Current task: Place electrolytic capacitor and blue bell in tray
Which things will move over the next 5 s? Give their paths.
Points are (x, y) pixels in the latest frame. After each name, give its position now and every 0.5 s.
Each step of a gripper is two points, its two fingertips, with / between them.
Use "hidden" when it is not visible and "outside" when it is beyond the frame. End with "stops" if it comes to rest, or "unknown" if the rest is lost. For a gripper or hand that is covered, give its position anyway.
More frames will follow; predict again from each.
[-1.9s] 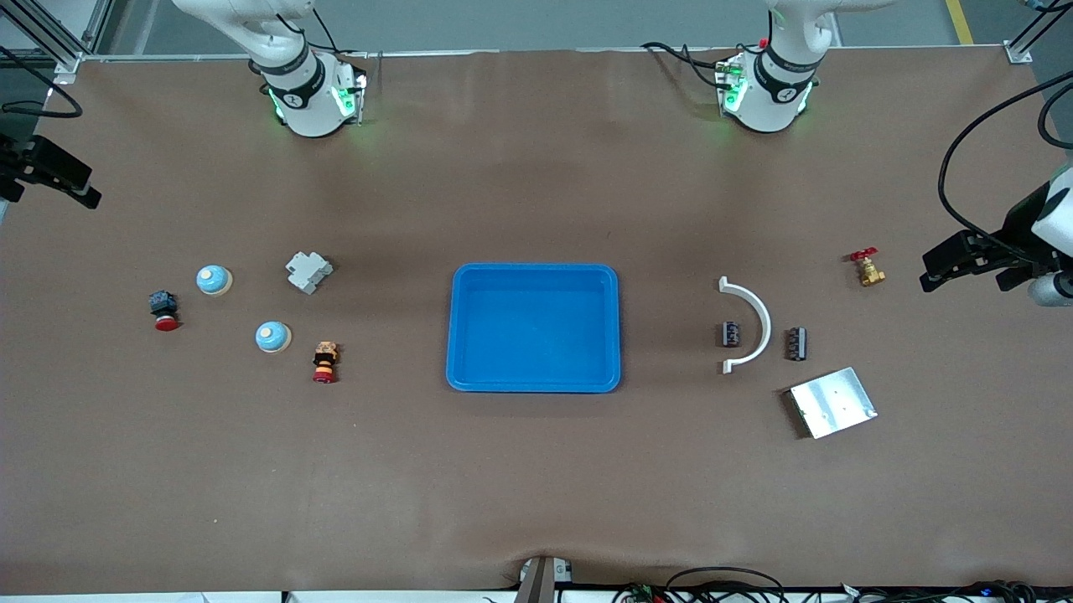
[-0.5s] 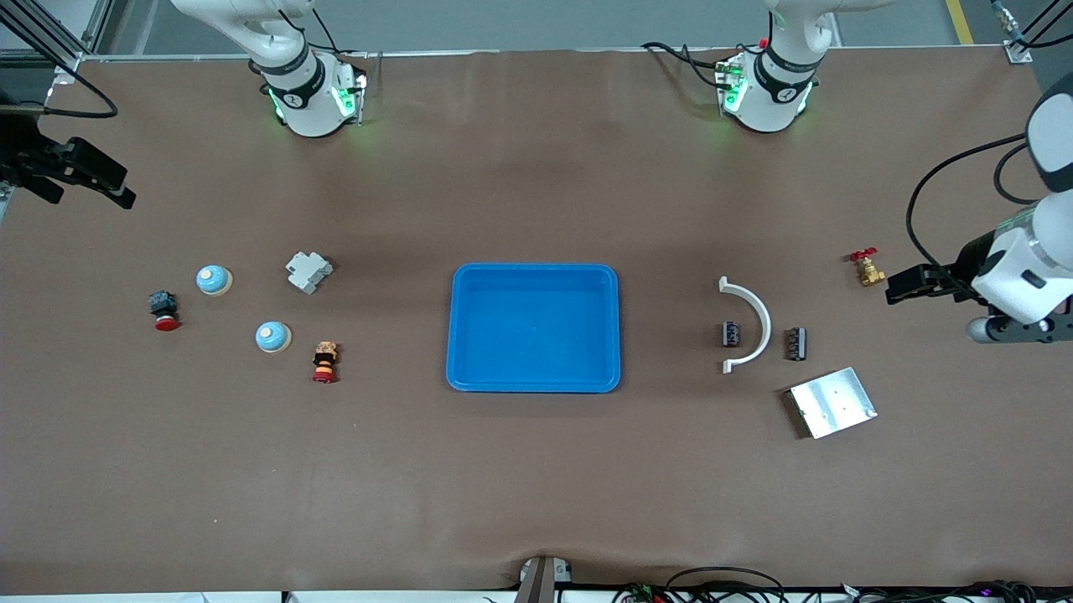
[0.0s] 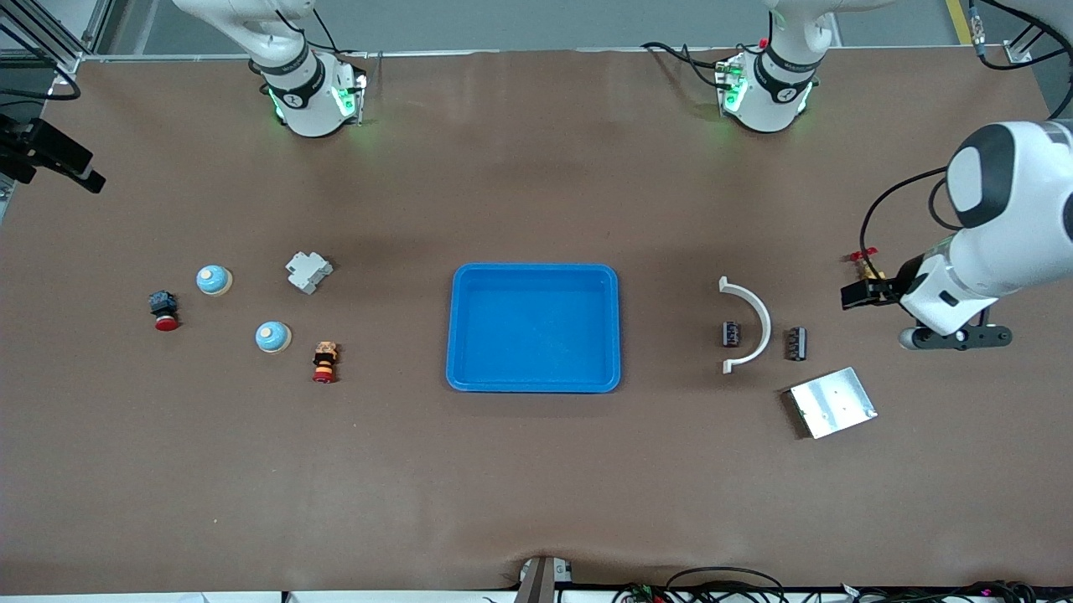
dark cylindrical electrolytic capacitor: (798, 343) (798, 343) (798, 343) (798, 343) (798, 343) (798, 343) (798, 343) (797, 343) (791, 337) (770, 319) (719, 305)
robot's left gripper: (849, 302)/(903, 299) (816, 298)/(865, 297) (801, 310)/(847, 312) (794, 317)/(839, 319) (791, 323)/(836, 326) (785, 327)/(829, 331) (797, 332)/(816, 333) (798, 333)/(815, 333) (793, 333)/(810, 331) (775, 318)/(793, 315) (726, 307)/(744, 304)
robot's right gripper: (34, 176)/(98, 185) (2, 173)/(63, 187) (16, 174)/(80, 186) (45, 174)/(113, 181) (99, 220)/(164, 225) (134, 250)/(193, 256) (175, 235)/(227, 238) (169, 236)/(220, 233) (122, 260)/(169, 259) (98, 238)/(142, 240) (103, 238)/(145, 242)

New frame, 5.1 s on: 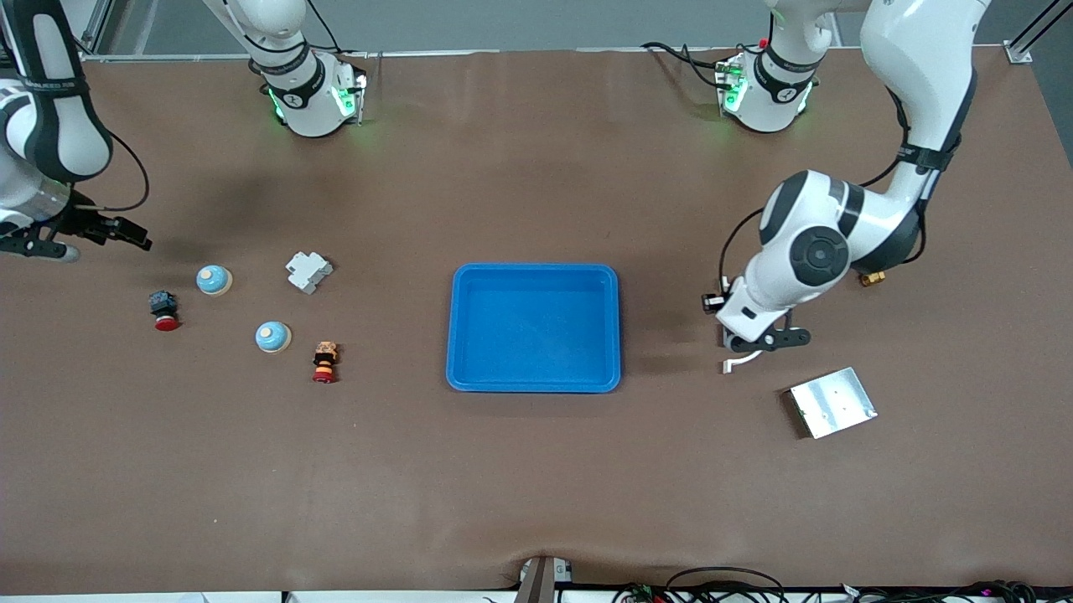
dark cylindrical electrolytic capacitor: (714, 303) (649, 276) hidden hidden hidden hidden hidden hidden hidden (588, 300) (588, 300)
light blue bell: (213, 280) (213, 280) (213, 280) (213, 280) (213, 280) (213, 280) (213, 280) (213, 280) (229, 274) (258, 263) (347, 255)
robot's left gripper: (720, 305)/(738, 303) (661, 282)/(679, 280) (606, 265)/(623, 261) (595, 272)/(611, 267) (578, 283)/(592, 275) (584, 294)/(598, 285) (581, 295)/(595, 286) (567, 300)/(604, 280) (578, 304)/(619, 284) (635, 322)/(681, 311) (678, 327)/(725, 322)
robot's right gripper: (106, 241)/(148, 245) (160, 282)/(201, 290) (175, 284)/(214, 293) (188, 272)/(225, 280) (188, 271)/(225, 280) (187, 273)/(224, 282) (193, 277)/(230, 285) (199, 279)/(228, 285) (210, 280)/(236, 285) (240, 258)/(266, 270) (337, 248)/(359, 267)

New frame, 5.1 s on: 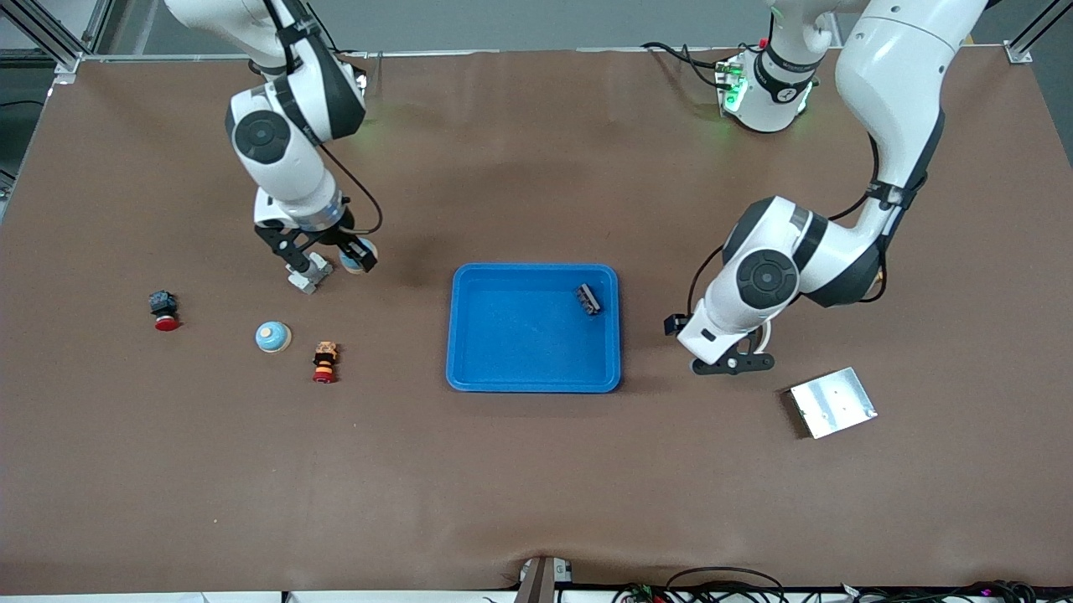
dark cylindrical electrolytic capacitor: hidden hidden hidden hidden hidden hidden (714, 330) (714, 330) (693, 331) (664, 334) (634, 337)
light blue bell: (357, 255) (412, 257) (452, 276) (486, 282) (497, 283) (501, 302) stops
robot's left gripper: (681, 328)/(729, 323) (693, 332)/(738, 327) (704, 327)/(748, 323) (712, 327)/(756, 323) (708, 329)/(751, 326) (710, 329)/(745, 326) (718, 329)/(734, 327) (719, 329)/(734, 328) (707, 334)/(723, 331) (675, 336)/(690, 331) (640, 342)/(653, 334)
robot's right gripper: (344, 248)/(366, 267) (402, 248)/(420, 271) (442, 271)/(457, 296) (477, 270)/(491, 295) (488, 270)/(502, 294) (493, 288)/(505, 313) (492, 295)/(505, 319) (490, 296)/(504, 321) (481, 286)/(503, 323) (426, 296)/(456, 332) (349, 318)/(385, 351)

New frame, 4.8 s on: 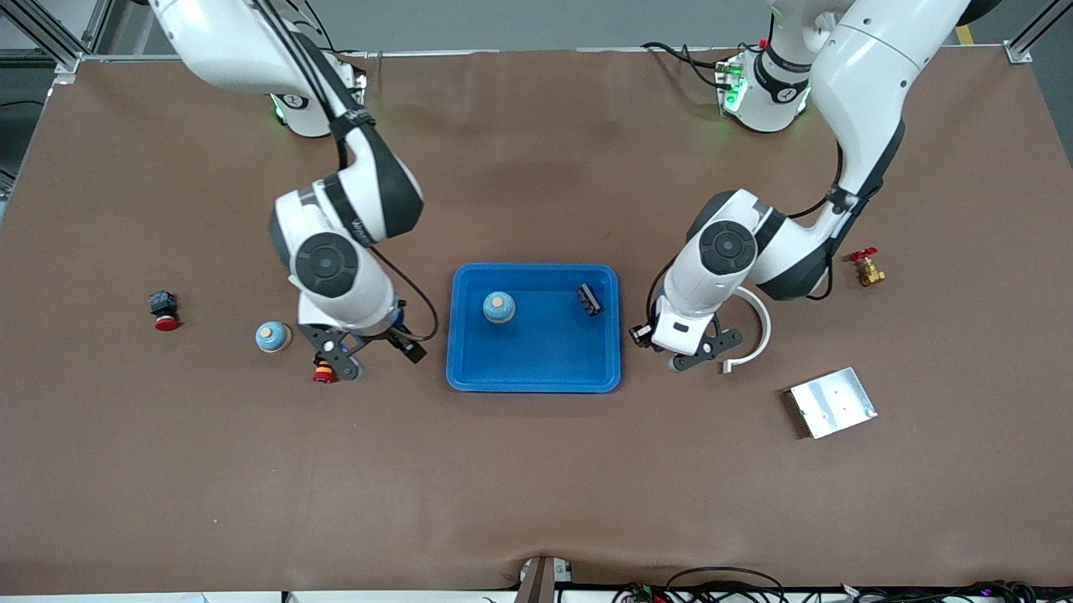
dark cylindrical electrolytic capacitor: (644, 335) (612, 341) (588, 343) (578, 344) (575, 346) (580, 350) (580, 350) (581, 350) (589, 347) stops
light blue bell: (273, 337) (273, 337) (273, 337) (273, 337) (273, 337) (273, 337) (273, 337) (273, 337) (275, 338) (289, 331) (310, 320)
robot's left gripper: (650, 339)/(664, 332) (618, 345)/(630, 335) (591, 345)/(602, 334) (580, 344)/(591, 334) (580, 347)/(592, 338) (585, 350)/(596, 340) (584, 351)/(596, 339) (576, 358)/(606, 330) (577, 364)/(608, 335) (595, 351)/(629, 322) (647, 348)/(686, 324)
robot's right gripper: (378, 314)/(412, 349) (277, 319)/(318, 345) (231, 319)/(274, 340) (186, 323)/(228, 338) (223, 327)/(262, 341) (238, 336)/(274, 349) (252, 335)/(288, 349) (256, 335)/(292, 349) (262, 338)/(287, 348) (263, 331)/(287, 341) (290, 315)/(314, 330)

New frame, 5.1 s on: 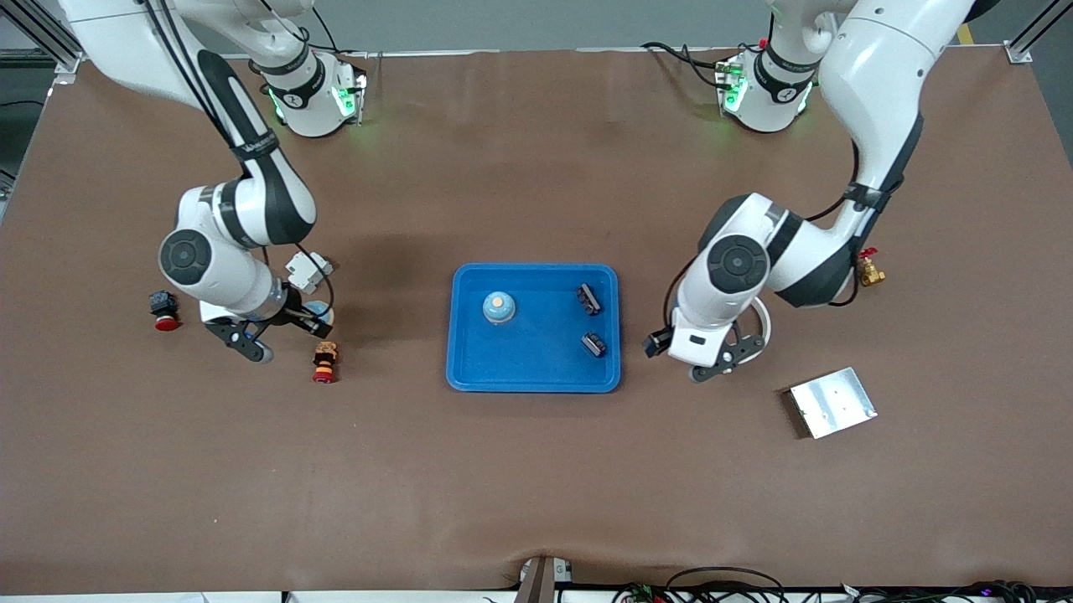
light blue bell: (315, 317) (369, 322) (424, 331) (467, 345) (481, 345) (487, 346) (492, 346) stops
robot's left gripper: (661, 347)/(702, 324) (715, 342)/(760, 327) (772, 335)/(819, 330) (807, 323)/(858, 323) (843, 297)/(898, 298) (849, 285)/(906, 284) (867, 266)/(928, 264) (880, 262)/(943, 258) stops
robot's right gripper: (302, 314)/(326, 329) (356, 312)/(376, 333) (416, 326)/(432, 350) (458, 337)/(472, 362) (473, 336)/(486, 361) (482, 336)/(495, 361) (485, 336)/(497, 362) (487, 336)/(499, 362) (490, 337)/(500, 363) (489, 335)/(501, 365) (480, 329)/(496, 369)

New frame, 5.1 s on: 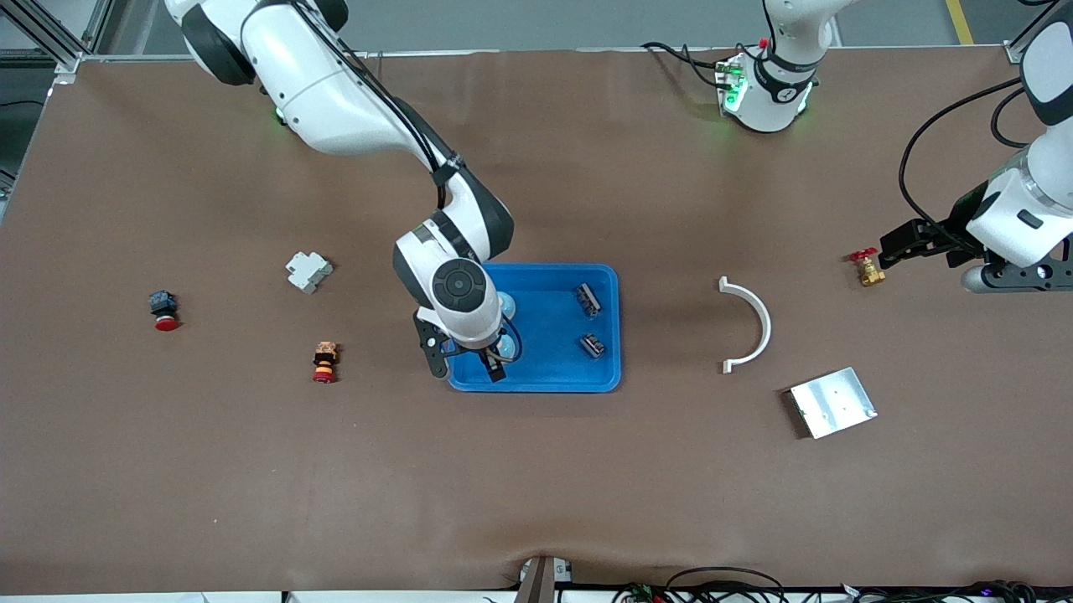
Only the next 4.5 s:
robot's left gripper: (885, 264)/(948, 260) (875, 260)/(939, 258) (870, 255)/(934, 254) (869, 251)/(934, 250) (876, 252)/(940, 249) (881, 253)/(945, 250) (880, 254)/(945, 251) (899, 256)/(967, 253) (914, 254)/(984, 249) (916, 251)/(989, 248)
robot's right gripper: (478, 327)/(494, 368) (427, 321)/(453, 361) (327, 354)/(364, 388) (186, 363)/(238, 382) (99, 350)/(158, 361) (55, 290)/(121, 302) (39, 233)/(107, 245) (43, 237)/(106, 246) (38, 245)/(105, 245) (28, 246)/(99, 244)

